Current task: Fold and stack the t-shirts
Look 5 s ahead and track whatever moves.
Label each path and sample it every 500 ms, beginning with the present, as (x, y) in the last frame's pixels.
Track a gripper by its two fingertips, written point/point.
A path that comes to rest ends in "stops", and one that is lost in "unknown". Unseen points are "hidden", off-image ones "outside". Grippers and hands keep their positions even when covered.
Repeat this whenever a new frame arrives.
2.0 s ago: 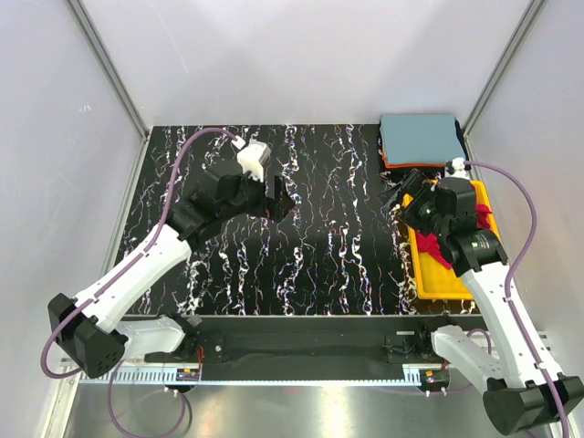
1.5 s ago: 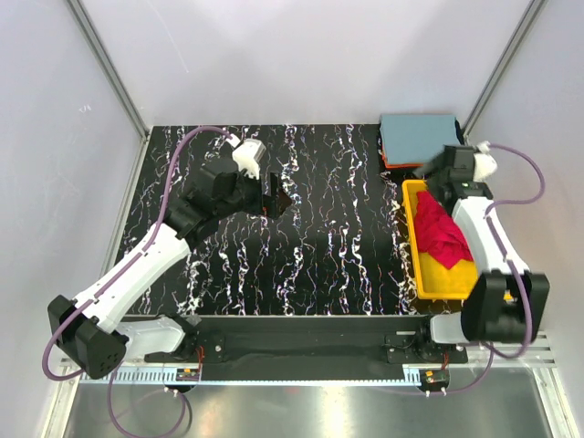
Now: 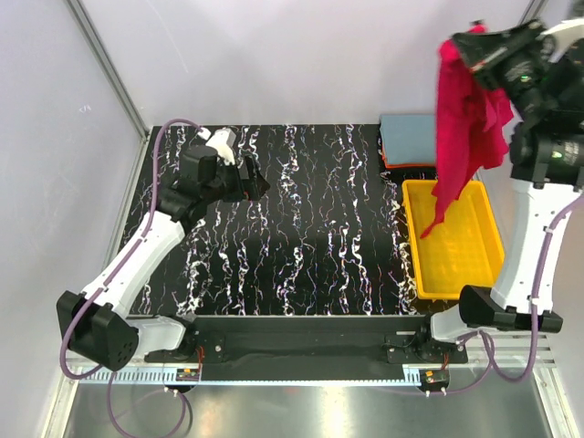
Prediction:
red t-shirt: (468, 128) (376, 202) (362, 212) (419, 132) (345, 130) (287, 213) (292, 216) stops
yellow plastic bin: (454, 239) (457, 238) (444, 240) (441, 240) (441, 240) (441, 240) (445, 239) (462, 237) stops
left gripper: (268, 188)/(253, 159) (247, 181)/(227, 154) (248, 194)/(229, 167) (252, 194)/(233, 167) (242, 191)/(220, 166) (250, 207)/(230, 180) (261, 230)/(246, 201) (267, 240)/(253, 212) (266, 242)/(255, 217) (259, 245)/(255, 237) (260, 243)/(256, 237)
right gripper: (453, 38)/(455, 44) (310, 188)/(314, 192) (321, 171)/(325, 174) (396, 42)/(399, 47) (357, 21)/(360, 26) (335, 174)/(343, 189) (364, 209)/(376, 225) (388, 216)/(401, 233) (335, 209)/(346, 225) (311, 230)/(326, 239) (317, 217)/(327, 225)

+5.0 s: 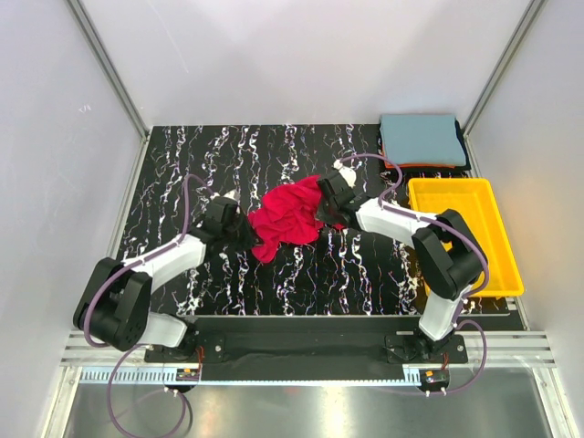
red t-shirt: (294, 215) (294, 215) (293, 216) (287, 221) (285, 220) (292, 214) (296, 219) (300, 225) (303, 229) (301, 219) (299, 208)
left gripper: (260, 243)/(256, 237) (258, 242)/(255, 236) (256, 244)/(253, 238) (238, 216)/(235, 211) (207, 188)/(204, 182) (204, 183)/(202, 177) (209, 189)/(206, 184) (214, 196)/(211, 192) (218, 203)/(215, 198) stops
right gripper: (318, 217)/(327, 224) (315, 214)/(322, 219) (313, 223)/(318, 226) (342, 211)/(346, 215) (398, 187)/(399, 193) (388, 167)/(389, 172) (371, 156)/(373, 161) (354, 146)/(358, 149) (339, 137)/(344, 140) (334, 137)/(342, 143) (329, 138)/(341, 146)

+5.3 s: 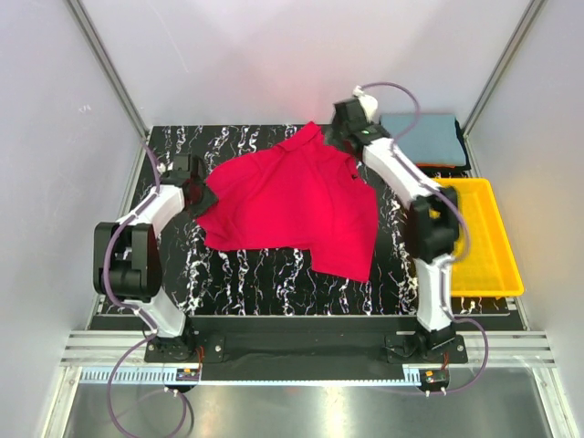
left gripper: (214, 206)/(215, 196) (217, 226)/(225, 212) (218, 238)/(232, 224) (217, 238)/(229, 226) (218, 234)/(227, 226) (221, 229)/(225, 225) (219, 217)/(223, 212) (220, 213)/(225, 208) (221, 209)/(227, 204) (220, 210)/(228, 206) (212, 217)/(225, 214)
right gripper: (326, 138)/(339, 148) (354, 225)/(370, 245) (363, 259)/(379, 283) (361, 268)/(377, 290) (362, 269)/(376, 290) (366, 272)/(373, 283) (372, 266)/(375, 274) (375, 264)/(379, 271) (379, 262)/(383, 268) stops

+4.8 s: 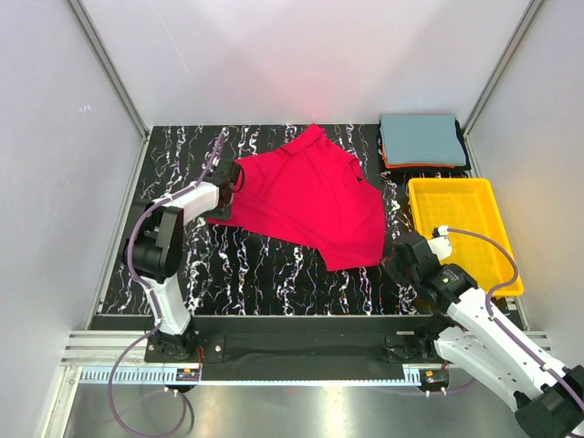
red t-shirt: (308, 197) (308, 197) (308, 197) (308, 197) (308, 197) (308, 197) (307, 197) (292, 202) (269, 209) (254, 239) (245, 272)
left gripper: (217, 219)/(229, 217) (203, 212)/(216, 209) (198, 207)/(215, 203) (198, 213)/(218, 210) (198, 215)/(218, 213) (197, 216)/(216, 214) (202, 213)/(213, 209) (175, 187)/(178, 183) (132, 161)/(129, 157) (149, 170)/(146, 166) (182, 190)/(180, 185)
right gripper: (381, 261)/(385, 266) (381, 261)/(384, 266) (381, 261)/(384, 266) (378, 261)/(382, 266) (378, 261)/(381, 267) (378, 262)/(381, 267) (378, 261)/(382, 266) (414, 242)/(417, 247) (468, 211)/(471, 217) (419, 219)/(426, 227) (337, 242)/(350, 254)

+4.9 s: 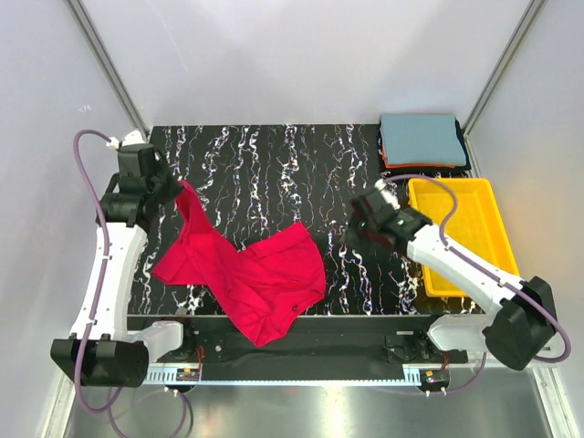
red t-shirt: (245, 272) (245, 273) (244, 273) (244, 273) (244, 273) (245, 269) (250, 254) (275, 221) (292, 203) (294, 160) (294, 144)
left gripper: (182, 189)/(180, 184) (182, 196)/(181, 192) (185, 198)/(183, 193) (187, 198)/(186, 193) (188, 198)/(186, 193) (187, 193)/(185, 189) (185, 176)/(183, 171) (166, 145)/(165, 139) (167, 131)/(165, 125) (184, 110)/(183, 106) (173, 146)/(174, 141)
right gripper: (344, 236)/(357, 247) (292, 279)/(306, 296) (272, 290)/(288, 311) (267, 293)/(284, 313) (271, 293)/(285, 309) (285, 277)/(292, 285) (318, 221)/(321, 227) (382, 172)/(384, 178) (408, 134)/(410, 139) (384, 78)/(387, 83) (391, 130)/(393, 135)

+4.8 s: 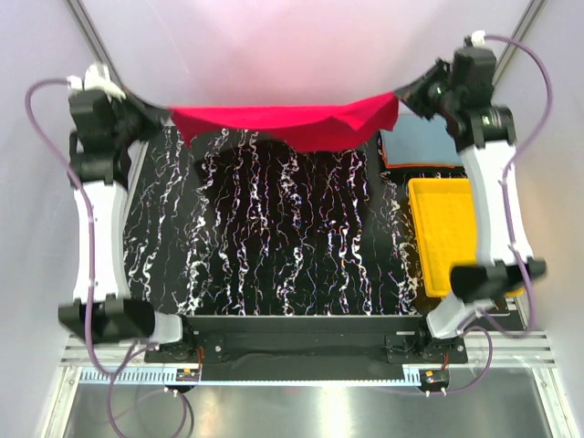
red t-shirt: (297, 123) (287, 187) (283, 213) (281, 211) (279, 209) (278, 208) stops
left gripper: (172, 116)/(171, 110) (177, 208)/(180, 202) (178, 247)/(181, 241) (177, 247)/(180, 241) (178, 247)/(180, 241) (176, 244)/(179, 238) stops
right gripper: (395, 91)/(398, 97) (382, 209)/(384, 213) (374, 254)/(377, 258) (363, 233)/(366, 236) (356, 211)/(360, 213) (360, 203)/(365, 206) (359, 199)/(364, 202) (356, 194)/(361, 197) (354, 192)/(358, 195) (350, 191)/(355, 194) (343, 189)/(349, 192)

